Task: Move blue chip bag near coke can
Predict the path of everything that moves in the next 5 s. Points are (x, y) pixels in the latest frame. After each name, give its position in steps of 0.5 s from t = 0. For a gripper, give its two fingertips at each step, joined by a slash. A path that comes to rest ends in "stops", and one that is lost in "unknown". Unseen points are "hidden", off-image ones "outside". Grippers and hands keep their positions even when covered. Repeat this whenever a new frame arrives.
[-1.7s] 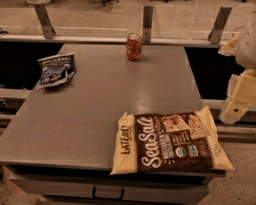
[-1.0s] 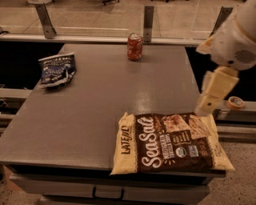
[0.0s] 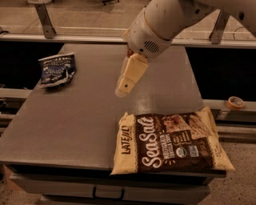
robot gripper: (120, 94)/(123, 86) (100, 90)/(104, 83) (75, 87)/(80, 80) (53, 87)/(60, 78) (43, 90)/(51, 76) (45, 86)/(52, 75) (48, 82)/(53, 73) (51, 76)/(54, 72) stops

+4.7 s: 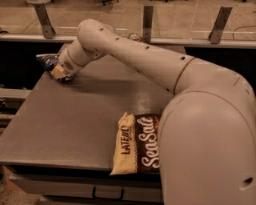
blue chip bag: (57, 67) (56, 67) (56, 68) (56, 69) (56, 69) (57, 70) (57, 70) (56, 70) (58, 68) (65, 60) (70, 52)
robot gripper: (52, 75)/(54, 71) (51, 77)/(54, 71) (49, 78)/(54, 71) (49, 79)/(54, 70) (49, 78)/(55, 69) (49, 76)/(55, 67) (47, 79)/(54, 69) (48, 78)/(55, 68) (53, 73)/(56, 68) (59, 64)/(61, 61) (63, 52)/(66, 49)

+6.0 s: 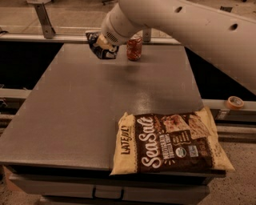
blue chip bag: (103, 44) (133, 32) (155, 27) (166, 32) (162, 46) (158, 53) (156, 56) stops
robot gripper: (97, 44)/(99, 41) (126, 32)/(129, 29) (149, 27)/(151, 25) (161, 32)/(163, 30) (157, 46)/(159, 44) (153, 53)/(155, 50) (146, 58)/(150, 52) (138, 60)/(143, 51) (134, 58)/(138, 49) (140, 32)/(143, 25) (146, 23)/(149, 17)

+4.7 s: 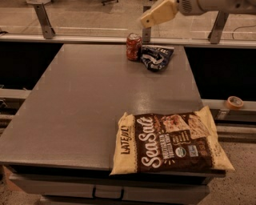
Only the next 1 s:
robot gripper: (142, 24)/(144, 18) (148, 23)/(150, 18) (151, 23)/(154, 19)

